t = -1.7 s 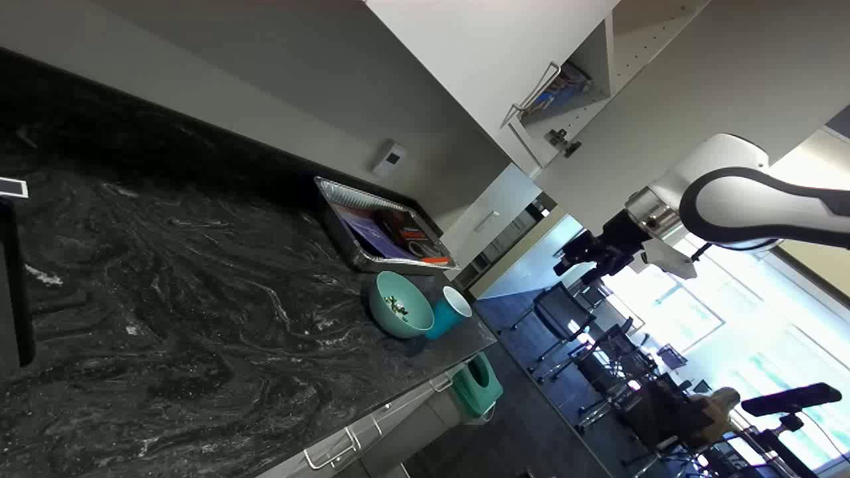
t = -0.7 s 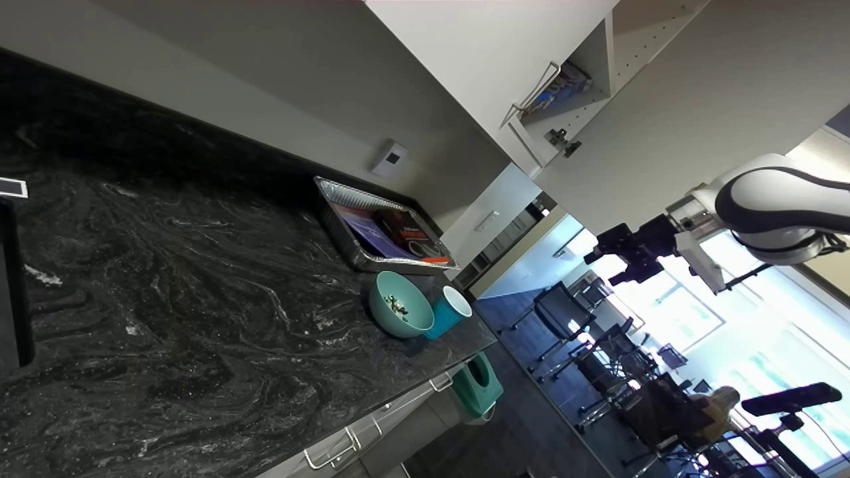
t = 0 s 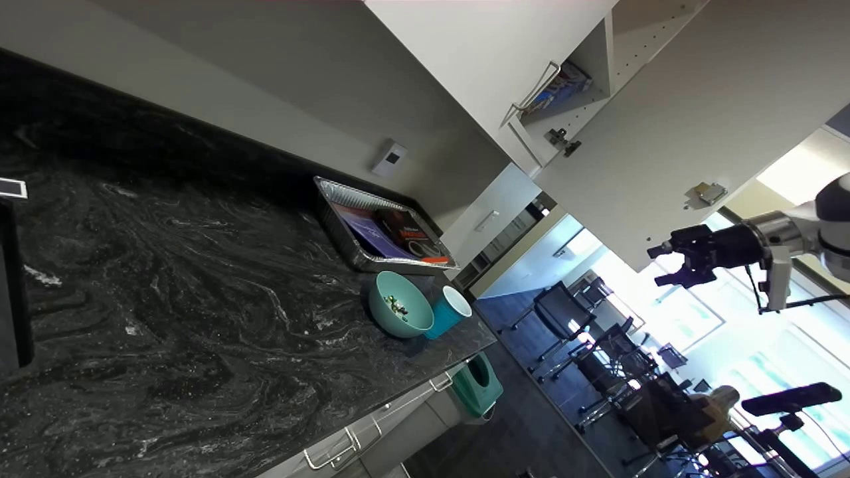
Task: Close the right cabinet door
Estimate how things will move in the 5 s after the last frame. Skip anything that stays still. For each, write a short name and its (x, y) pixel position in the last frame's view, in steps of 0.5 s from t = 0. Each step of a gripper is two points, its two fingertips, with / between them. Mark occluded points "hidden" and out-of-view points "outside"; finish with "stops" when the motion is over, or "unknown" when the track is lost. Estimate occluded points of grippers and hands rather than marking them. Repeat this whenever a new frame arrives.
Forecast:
gripper: (654, 281)/(648, 256) (677, 282)/(674, 249) (674, 281)/(674, 245) (681, 276)/(689, 239) (678, 269)/(691, 233) (683, 271)/(696, 235) (689, 276)/(700, 241) (682, 271)/(694, 237) (682, 271)/(694, 237) (682, 270)/(694, 238) (692, 253)/(699, 239)

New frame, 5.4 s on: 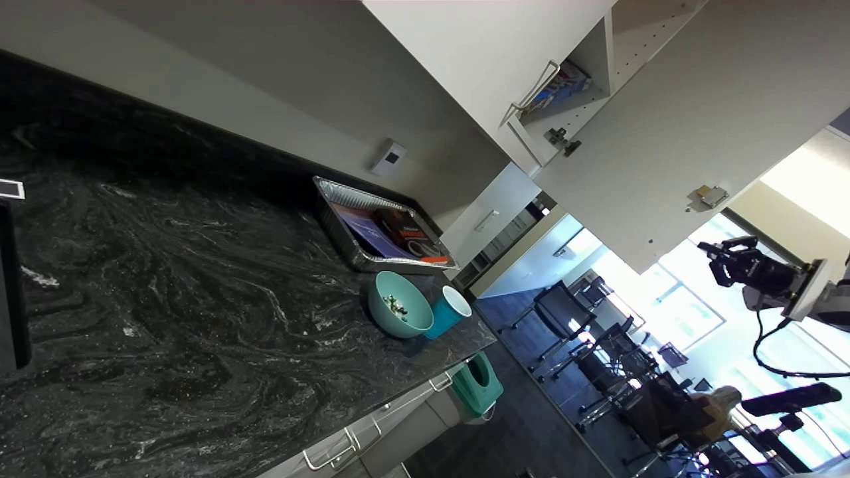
white cabinet door: (704, 112) (704, 112) (704, 112) (704, 112) (704, 111) (702, 109) (700, 106) (696, 101) (685, 93) (667, 85) (637, 79)
gripper: (699, 245)/(700, 245) (697, 246)/(697, 246) (692, 244)/(692, 243) (689, 240)/(689, 239) (678, 237)/(678, 237) (671, 238)/(671, 238) (666, 236)/(666, 235) (661, 224)/(661, 224) (651, 210)/(652, 209) (623, 188)/(623, 188) (578, 151)/(579, 151)

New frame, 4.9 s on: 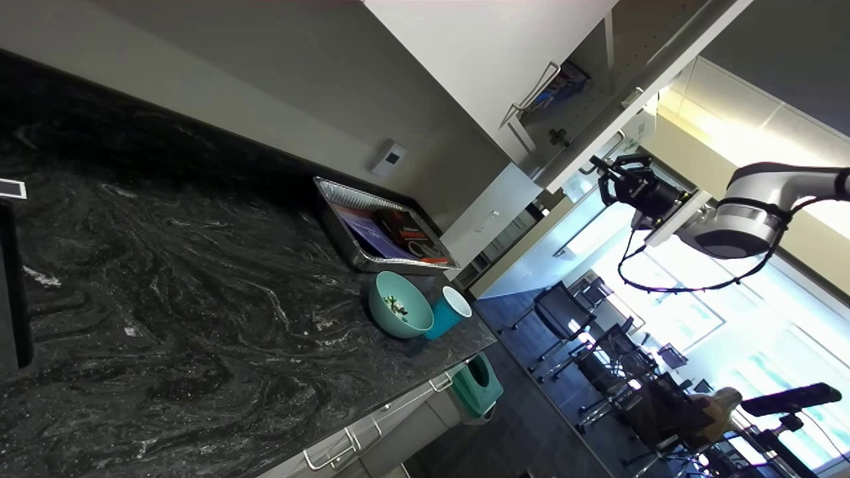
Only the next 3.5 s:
white cabinet door: (643, 80) (623, 78) (610, 77) (602, 77) stops
gripper: (590, 160)/(590, 159) (558, 137)/(559, 136) (546, 119)/(547, 118) (536, 117)/(537, 116) (531, 115)/(531, 114) (531, 119)/(531, 119) (544, 171)/(544, 171) (574, 236)/(574, 236)

